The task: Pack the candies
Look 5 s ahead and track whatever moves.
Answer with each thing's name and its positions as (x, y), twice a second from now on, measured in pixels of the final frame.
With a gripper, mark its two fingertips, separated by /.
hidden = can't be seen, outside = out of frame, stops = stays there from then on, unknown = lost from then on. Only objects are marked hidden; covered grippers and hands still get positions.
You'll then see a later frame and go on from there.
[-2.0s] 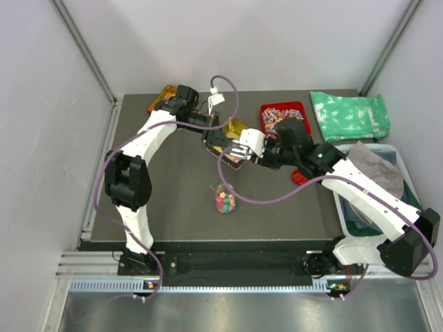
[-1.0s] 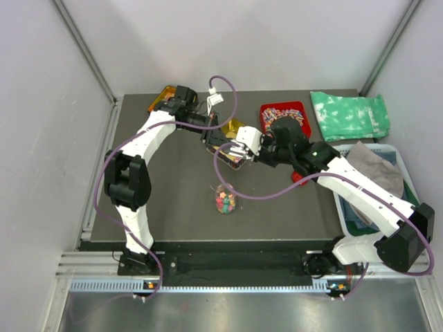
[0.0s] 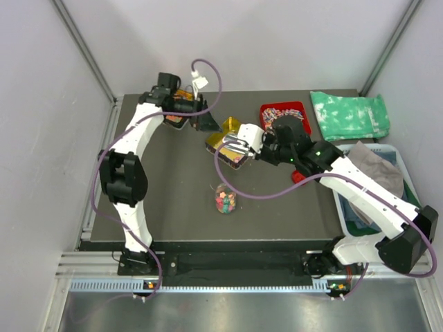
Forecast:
gold candy tin: (230, 142) (230, 142) (231, 142) (233, 142) (235, 142) (236, 141) (233, 130) (233, 126) (233, 123) (232, 125) (232, 130)
metal scoop: (237, 145) (249, 147) hidden hidden hidden hidden hidden hidden hidden hidden hidden
robot's left gripper: (218, 125)/(223, 130) (204, 129)/(218, 134) (200, 132)/(214, 138) (209, 141)/(213, 143) (211, 137)/(211, 137) (216, 133)/(216, 133) (212, 122)/(212, 122) (211, 119)/(211, 119) (211, 120)/(211, 120) (211, 123)/(211, 123) (213, 125)/(213, 125)
robot's right gripper: (260, 149)/(260, 149) (277, 151)/(277, 151) (282, 150)/(282, 150) (287, 147)/(287, 147) (284, 138)/(284, 138) (274, 130)/(274, 130) (268, 122)/(268, 122) (270, 113)/(270, 113) (267, 107)/(267, 107) (267, 112)/(267, 112) (266, 120)/(266, 120)

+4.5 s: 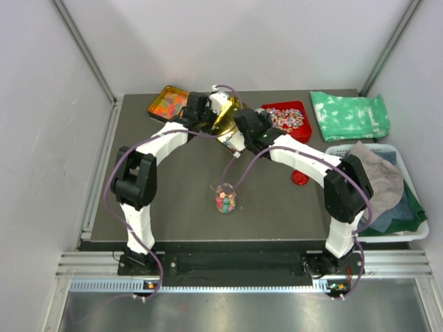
gold candy tin: (232, 124) (232, 130) (233, 136) (233, 140) (232, 143) stops
robot's left gripper: (211, 123)/(211, 123) (212, 125)/(212, 125) (214, 130)/(214, 130) (214, 133)/(214, 133) (213, 134)/(213, 134) (214, 136)/(214, 136) (212, 138)/(212, 138) (210, 137)/(210, 137) stops
robot's right gripper: (266, 112)/(266, 111) (267, 118)/(267, 118) (265, 129)/(265, 129) (266, 134)/(265, 134) (266, 133)/(266, 133) (266, 141)/(266, 141) (264, 146)/(264, 145) (264, 144)/(264, 143) (264, 143)/(264, 143) (262, 143)/(261, 143) (253, 145)/(253, 144)

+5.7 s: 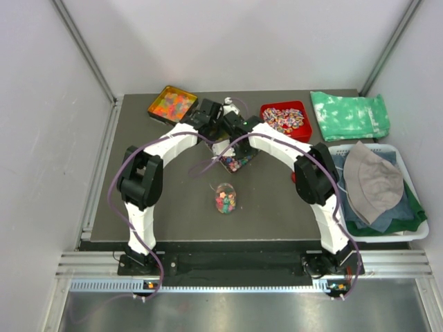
gold candy tin: (232, 147) (231, 148) (231, 146) (231, 144) (231, 141) (232, 137) (233, 142) (237, 147) (241, 151) (243, 151) (241, 146)
metal scoop: (232, 154) (230, 160) (230, 158) (230, 155) (230, 152) (230, 148) (231, 148) (234, 144) (239, 141) (243, 149) (244, 156)
robot's left gripper: (214, 136)/(214, 136) (212, 137)/(212, 137) (210, 135)/(210, 135) (211, 133)/(211, 133) (211, 131)/(211, 131) (211, 131)/(211, 131) (212, 134)/(212, 134) (217, 137)/(217, 137) (221, 141)/(221, 141) (222, 143)/(222, 143) (222, 139)/(222, 139)
robot's right gripper: (253, 150)/(253, 150) (251, 159)/(251, 159) (250, 160)/(250, 160) (252, 156)/(252, 156) (254, 149)/(254, 149) (256, 139)/(256, 139) (256, 139)/(256, 139) (264, 140)/(264, 140) (262, 140)/(262, 140) (267, 146)/(267, 146) (271, 152)/(271, 152)

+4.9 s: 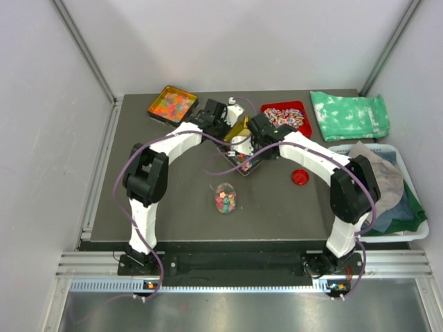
gold candy tin: (242, 147) (237, 144) (235, 143) stops
metal scoop: (244, 156) (244, 157) (243, 175) (240, 187) hidden hidden hidden hidden hidden hidden hidden
robot's left gripper: (222, 139)/(222, 139) (215, 139)/(215, 139) (213, 139)/(213, 139) (209, 137)/(215, 141) (206, 135)/(216, 141) (203, 132)/(213, 139) (202, 134)/(212, 141) (202, 135)/(212, 141) (205, 125)/(221, 135) (226, 132)/(233, 143) (233, 140)/(238, 144)
robot's right gripper: (270, 152)/(270, 152) (273, 155)/(273, 155) (268, 170)/(268, 170) (271, 176)/(271, 175) (268, 173)/(268, 173) (265, 170)/(264, 169) (262, 167)/(262, 167) (260, 163)/(260, 163) (272, 147)/(272, 147) (277, 151)/(277, 151) (272, 140)/(272, 140)

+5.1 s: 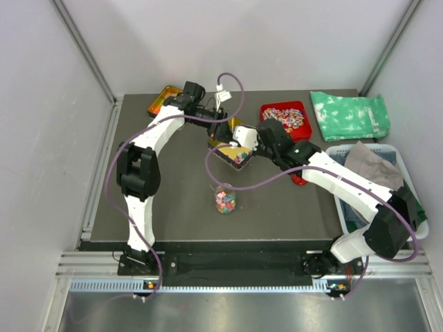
metal scoop: hidden hidden hidden hidden (242, 143) (240, 142) (239, 142) (241, 142) (248, 142) (252, 145) hidden
robot's left gripper: (233, 139)/(238, 143) (235, 137)/(238, 140) (238, 135)/(238, 135) (237, 139)/(237, 139) (237, 139)/(237, 139) (237, 139)/(237, 139) (237, 137)/(237, 138) (217, 125)/(224, 129) (206, 133)/(222, 140) (212, 138)/(217, 140) (213, 139)/(213, 139)
robot's right gripper: (272, 140)/(272, 140) (271, 143)/(271, 143) (266, 145)/(266, 145) (260, 151)/(264, 143) (261, 153)/(263, 147) (262, 149)/(262, 149) (262, 149)/(262, 149) (266, 151)/(267, 150) (275, 147)/(275, 147) (278, 146)/(279, 146) (289, 148)/(289, 148)

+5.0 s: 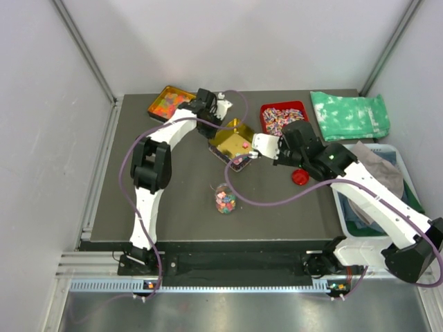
gold candy tin: (234, 145) (235, 138) (242, 123) (244, 133) (246, 134) (248, 140) (249, 145) (249, 149) stops
robot's left gripper: (213, 138)/(213, 138) (213, 128)/(213, 128) (219, 112)/(219, 112) (223, 120)/(223, 120) (226, 119)/(226, 119) (230, 123)/(230, 123) (233, 127)/(233, 127) (233, 129)/(233, 129) (232, 134)/(232, 134) stops
robot's right gripper: (290, 148)/(290, 148) (294, 140)/(294, 139) (288, 129)/(288, 128) (283, 122)/(282, 121) (282, 129)/(282, 128) (282, 139)/(282, 138) (275, 151)/(274, 151) (275, 157)/(275, 157) (276, 162)/(276, 161) (274, 161)/(274, 160) (271, 163)/(271, 163)

